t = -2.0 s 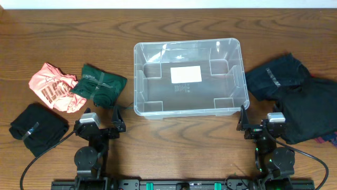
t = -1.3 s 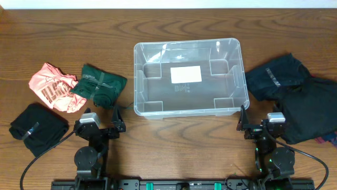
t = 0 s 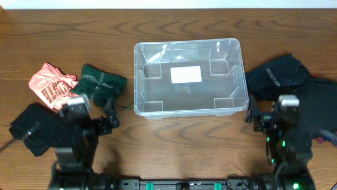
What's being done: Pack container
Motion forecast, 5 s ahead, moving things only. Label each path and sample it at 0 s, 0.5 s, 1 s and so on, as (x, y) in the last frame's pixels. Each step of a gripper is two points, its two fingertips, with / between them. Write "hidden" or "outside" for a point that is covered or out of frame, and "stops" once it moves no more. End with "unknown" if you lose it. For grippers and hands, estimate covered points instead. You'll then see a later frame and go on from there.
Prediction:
folded navy garment: (277, 77) (277, 77) (277, 77) (280, 74) (286, 66) (240, 59) (226, 64) (221, 73) (217, 79) stops
large black garment: (305, 108) (305, 108) (305, 108) (305, 108) (305, 108) (305, 108) (305, 108) (305, 108) (305, 108) (305, 106) (298, 59)
robot's left gripper: (82, 104)/(110, 98) (81, 94)/(110, 88) stops
robot's right gripper: (252, 94)/(284, 95) (269, 68)/(300, 75) (281, 67)/(302, 82) (275, 77)/(282, 83) (289, 63)/(289, 63) (245, 58)/(246, 58) (216, 73)/(226, 71) (252, 59)/(287, 57) (276, 96)/(305, 94) (286, 106)/(297, 105) (297, 77)/(298, 77)

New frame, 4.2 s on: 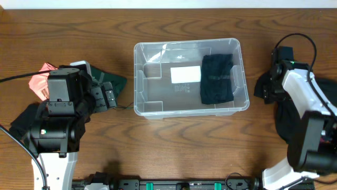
large black garment: (305, 108) (305, 106) (293, 27) (251, 47) (209, 67) (184, 79) stops
red plaid shirt: hidden hidden (306, 100) (306, 100) (306, 100) (306, 100) (306, 100) (306, 100) (307, 97) (280, 81) (215, 57)
robot's left gripper: (80, 94)/(110, 88) (80, 94)/(110, 88) (80, 94)/(110, 88) (80, 94)/(110, 88) (79, 94)/(109, 88) (53, 105)/(79, 89) (56, 106)/(82, 89) stops
robot's right gripper: (275, 101)/(304, 98) (292, 104)/(293, 104) (294, 51)/(296, 51) (213, 63)/(214, 62) (182, 91)/(185, 88) (207, 61)/(234, 48) (276, 84)/(306, 84) (278, 102)/(306, 104) (303, 109)/(303, 109) (302, 64)/(303, 64) (228, 62)/(229, 62)

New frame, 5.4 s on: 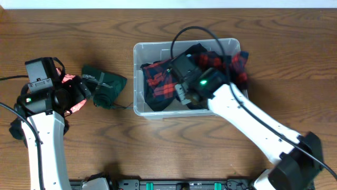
red plaid shirt: (196, 75) (192, 81) (190, 84) stops
folded green garment: (100, 86) (100, 86) (100, 86) (100, 86) (100, 86) (100, 86) (100, 86) (100, 86) (100, 86) (105, 84) (109, 66)
robot's left gripper: (57, 106)/(82, 89) (57, 106)/(82, 89) (57, 106)/(82, 89) (57, 106)/(82, 89) (57, 106)/(82, 89) (57, 106)/(82, 89) (57, 106)/(82, 89) (58, 99)/(82, 83) (86, 97)/(102, 79) (99, 99)/(106, 88) (103, 76)/(104, 74)
robot's right gripper: (191, 86)/(192, 86) (178, 84)/(192, 78) (206, 65)/(208, 64) (205, 86)/(205, 86) (230, 62)/(230, 62) (228, 86)/(228, 86) (225, 74)/(232, 74) (251, 65)/(274, 67) (254, 73)/(278, 74) (261, 74)/(284, 76) (285, 76)/(307, 82)

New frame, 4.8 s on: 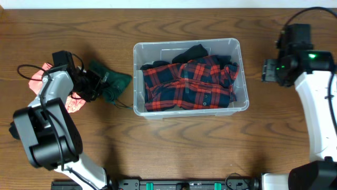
red plaid shirt: (190, 84) (190, 84) (190, 84) (190, 84) (190, 84) (190, 84) (190, 85) (190, 88) (190, 89) stops
folded green garment: (108, 82) (111, 43) (211, 59) (222, 74) (222, 74) (221, 74) (221, 75) (221, 78) (221, 80) (220, 82) (220, 83)
robot's left gripper: (106, 88)/(107, 86) (113, 54)/(114, 54) (203, 70)/(204, 70) (214, 82)/(216, 82) (196, 82)/(219, 90) (204, 49)/(226, 60) (203, 64)/(220, 72) (203, 52)/(224, 63) (217, 51)/(219, 52) (226, 65)/(227, 66) (164, 44)/(189, 55)
robot's right gripper: (268, 74)/(291, 76) (292, 78)/(313, 86) (305, 84)/(325, 95) stops

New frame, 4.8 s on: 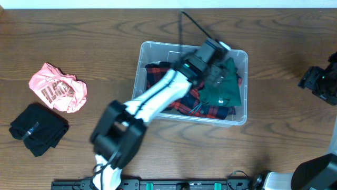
small folded black garment: (39, 129) (39, 129) (39, 129) (40, 126) (46, 119) (76, 104) (135, 85) (182, 71) (183, 76) stops
pink printed shirt: (57, 89) (57, 89) (57, 89) (57, 89) (60, 86) (65, 82) (67, 81) stops
robot's left gripper: (200, 58)/(220, 72) (64, 66)/(93, 54) (16, 148)/(23, 120) (23, 151)/(33, 126) (38, 125)/(41, 119) (44, 102)/(45, 100) (106, 49)/(108, 48) (178, 72)/(180, 72) (170, 80)/(188, 78) (87, 49)/(116, 42) (34, 85)/(52, 67)

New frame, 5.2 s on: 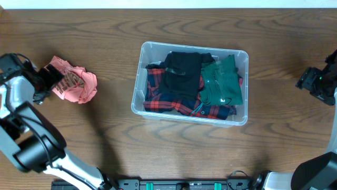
clear plastic bin: (190, 84) (190, 84) (190, 84) (190, 84) (190, 84) (190, 84) (190, 84) (190, 84) (202, 86) (202, 86) (195, 86)
large black garment: (184, 83) (184, 83) (184, 83) (184, 83) (184, 83) (184, 83) (184, 83) (184, 83) (195, 85) (195, 85) (188, 85)
red plaid shirt: (190, 91) (190, 91) (190, 91) (190, 91) (190, 91) (190, 91) (190, 91) (190, 91) (202, 93) (202, 93) (195, 93)
folded green garment: (222, 82) (222, 82) (222, 82) (222, 82) (222, 82) (221, 82) (221, 82) (221, 82) (230, 80) (230, 80) (223, 80)
small folded black garment: (182, 75) (182, 75) (182, 75) (182, 75) (182, 75) (182, 75) (182, 75) (182, 75) (190, 78) (190, 78) (184, 77)
pink printed shirt: (68, 80) (73, 80) (76, 63) (117, 69) (159, 84) (158, 84) (156, 83) (156, 83) (167, 90) (167, 90) (160, 89)
robot's left gripper: (48, 93)/(63, 75) (67, 85)/(68, 84) (72, 60)/(73, 59) (147, 68)/(148, 68) (152, 82)/(153, 82) (136, 71)/(157, 77) (108, 62)/(134, 62) (110, 93)/(134, 88) (113, 102)/(138, 97) (93, 99)/(117, 89) (92, 99)/(116, 89)
robot's right gripper: (301, 84)/(321, 95) (301, 85)/(320, 96) (300, 86)/(320, 97) (300, 86)/(320, 97) (300, 86)/(320, 97) (300, 86)/(319, 98) (300, 87)/(318, 97) (300, 86)/(318, 97) (303, 87)/(315, 94) (270, 86)/(272, 87) (248, 79)/(253, 79)

